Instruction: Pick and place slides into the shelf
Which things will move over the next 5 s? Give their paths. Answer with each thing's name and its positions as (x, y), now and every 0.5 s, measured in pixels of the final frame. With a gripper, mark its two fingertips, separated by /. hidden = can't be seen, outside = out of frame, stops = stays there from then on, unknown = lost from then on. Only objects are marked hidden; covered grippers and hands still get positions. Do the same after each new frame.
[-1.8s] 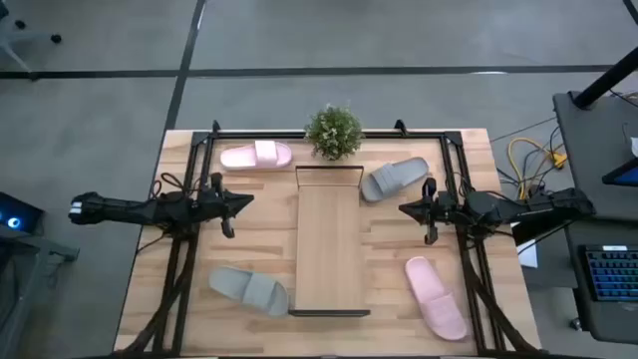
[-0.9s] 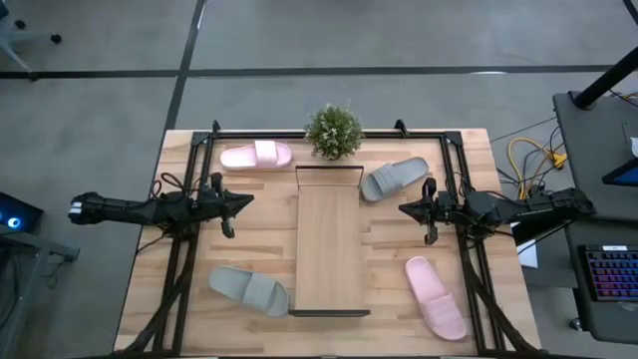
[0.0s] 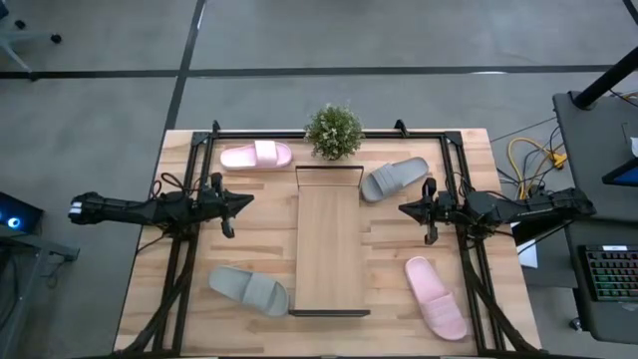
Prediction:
robot's left gripper: (256, 200)/(256, 200) (256, 200)/(256, 200) (256, 200)/(256, 200) (256, 199)/(256, 199) (253, 195)/(253, 195) (247, 189)/(247, 189) (250, 192)/(250, 192) (259, 198)/(259, 198) (263, 205)/(263, 205) (267, 208)/(267, 208) (270, 210)/(270, 210)
robot's right gripper: (398, 208)/(398, 208) (398, 208)/(398, 208) (398, 208)/(398, 208) (398, 208)/(398, 208) (398, 207)/(398, 207) (398, 207)/(398, 207) (399, 207)/(399, 207) (409, 203)/(409, 203) (424, 189)/(424, 189) (421, 194)/(424, 194) (419, 193)/(424, 194)

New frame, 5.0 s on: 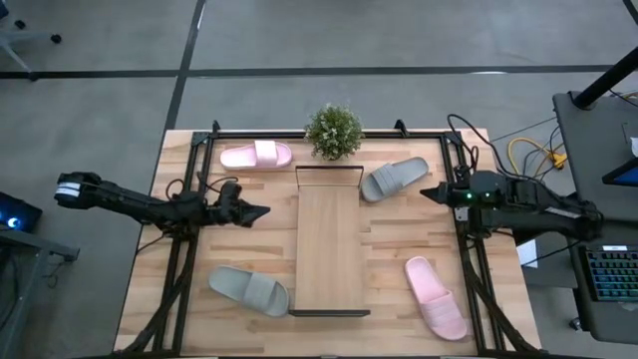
gray slide sandal: (395, 178) (395, 178) (395, 178) (395, 178) (395, 178) (395, 178) (395, 178) (395, 178) (393, 178) (393, 178) (399, 166)
robot's left gripper: (270, 210)/(270, 210) (263, 196)/(263, 196) (265, 176)/(265, 176) (287, 186)/(287, 186) (287, 183)/(287, 183) stops
robot's right gripper: (419, 193)/(424, 194) (410, 169)/(415, 170) (409, 156)/(417, 154) (404, 163)/(410, 164) (399, 164)/(405, 165) (396, 169)/(402, 169) (395, 178)/(402, 178) (389, 182)/(395, 183) (389, 183)/(391, 184) (390, 183)/(390, 183) (393, 166)/(393, 166)

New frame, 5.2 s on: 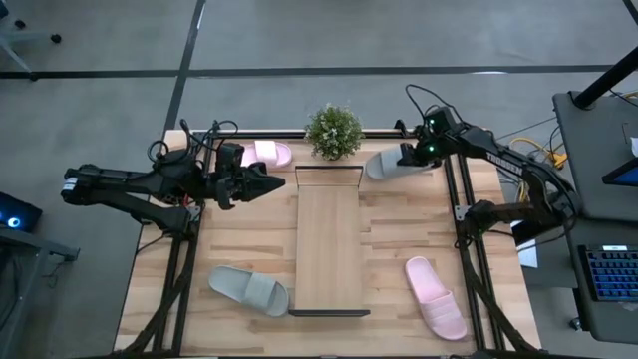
gray slide sandal: (402, 161) (410, 152) (418, 134) (412, 138) (387, 156) (365, 174) (347, 188) (338, 192) (334, 193) stops
robot's right gripper: (397, 164)/(397, 164) (405, 157)/(405, 157) (414, 140)/(414, 140) (407, 143)/(407, 143) (378, 161)/(378, 161) (362, 178)/(362, 178) (342, 192)/(342, 192) (335, 195)/(335, 195) (331, 197)/(331, 197) (325, 196)/(325, 196) (323, 193)/(323, 193)

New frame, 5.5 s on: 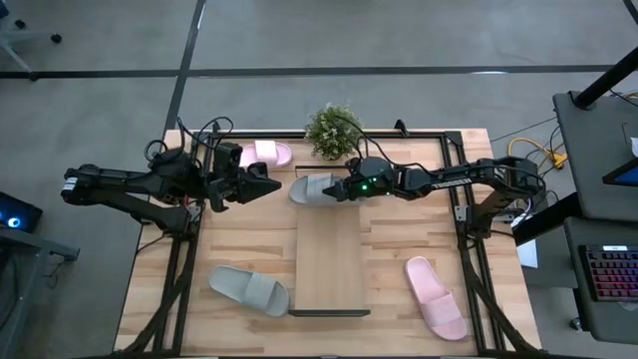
robot's left gripper: (280, 185)/(280, 185) (280, 185)/(280, 185) (280, 185)/(280, 185) (280, 185)/(280, 185) (280, 186)/(280, 186) (280, 187)/(280, 187) (280, 187)/(280, 187) (279, 191)/(279, 191) (279, 202)/(279, 202) (272, 205)/(272, 205) (274, 220)/(274, 220)
robot's right gripper: (323, 191)/(323, 191) (322, 193)/(322, 193) (322, 194)/(322, 194) (322, 194)/(322, 194) (322, 192)/(323, 192) (323, 194)/(326, 194) (323, 195)/(329, 194) (324, 195)/(331, 193) (330, 205)/(337, 201) (333, 200)/(341, 196) (347, 201)/(353, 196)

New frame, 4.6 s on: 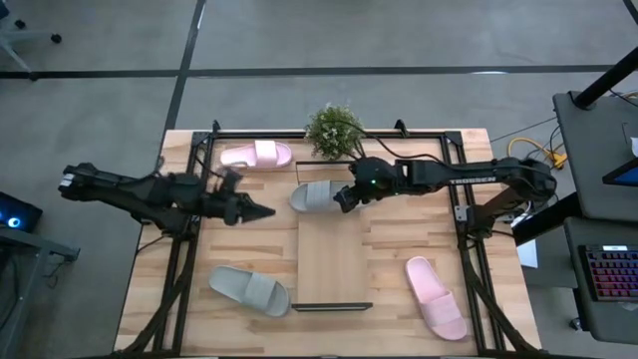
robot's left gripper: (275, 213)/(275, 213) (271, 218)/(271, 218) (271, 231)/(271, 231) (263, 255)/(263, 255) (249, 278)/(249, 278) (240, 287)/(243, 288) (240, 287)/(247, 289) (245, 294)/(252, 296) (250, 293)/(257, 295) stops
robot's right gripper: (334, 199)/(342, 195) (348, 201)/(355, 196) (360, 212)/(363, 209) (359, 217)/(361, 214) stops

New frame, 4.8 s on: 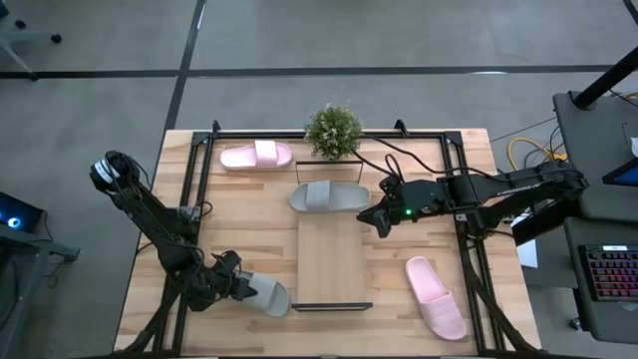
gray slide sandal: (251, 290) (252, 290) (252, 288) (253, 281) (258, 277) (263, 273) (277, 269) (291, 270) (306, 273) (313, 270) (316, 266)
robot's left gripper: (252, 294)/(256, 295) (254, 294)/(254, 294) (251, 292)/(251, 292) (246, 281)/(246, 281) (246, 280)/(246, 280) (254, 277)/(254, 277) (268, 274)/(268, 274) (281, 277)/(281, 277) (298, 280)/(298, 280) (303, 275)/(303, 275) (306, 271)/(306, 271)
robot's right gripper: (357, 217)/(360, 215) (357, 217)/(360, 215) (357, 217)/(360, 215) (354, 216)/(356, 214) (352, 215)/(354, 214) (348, 213)/(350, 212) (337, 224)/(340, 222) (327, 226)/(331, 223) stops

